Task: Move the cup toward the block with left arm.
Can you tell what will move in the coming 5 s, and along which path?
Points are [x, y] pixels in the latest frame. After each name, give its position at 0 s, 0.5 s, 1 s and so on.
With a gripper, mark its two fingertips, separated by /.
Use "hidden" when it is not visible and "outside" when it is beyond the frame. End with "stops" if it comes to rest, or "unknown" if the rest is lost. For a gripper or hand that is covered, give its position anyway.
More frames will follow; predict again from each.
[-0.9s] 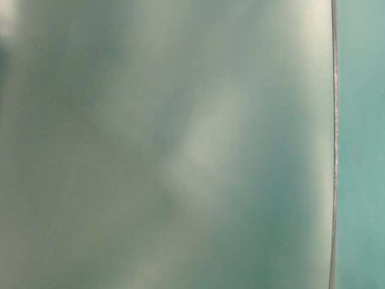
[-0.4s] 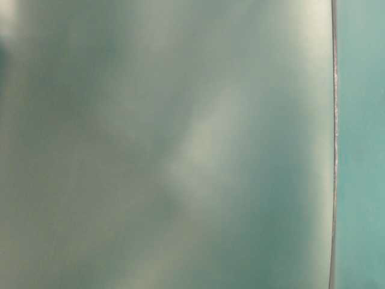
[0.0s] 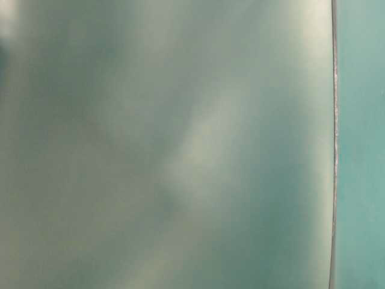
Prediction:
orange plastic cup: hidden hidden hidden hidden hidden hidden [339, 288] [326, 270] [316, 212] [309, 113] [316, 58]
robot's left gripper: outside outside outside outside outside outside outside [325, 273]/[332, 263] [309, 202]/[316, 193] [296, 105]/[310, 92] [320, 35]/[342, 11]

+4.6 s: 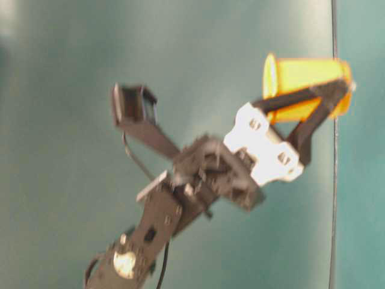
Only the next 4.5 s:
orange plastic cup: [307, 90] [319, 49] [332, 7] [341, 1] stops
robot's left gripper: [298, 86]/[312, 70] [321, 17]/outside outside outside stops

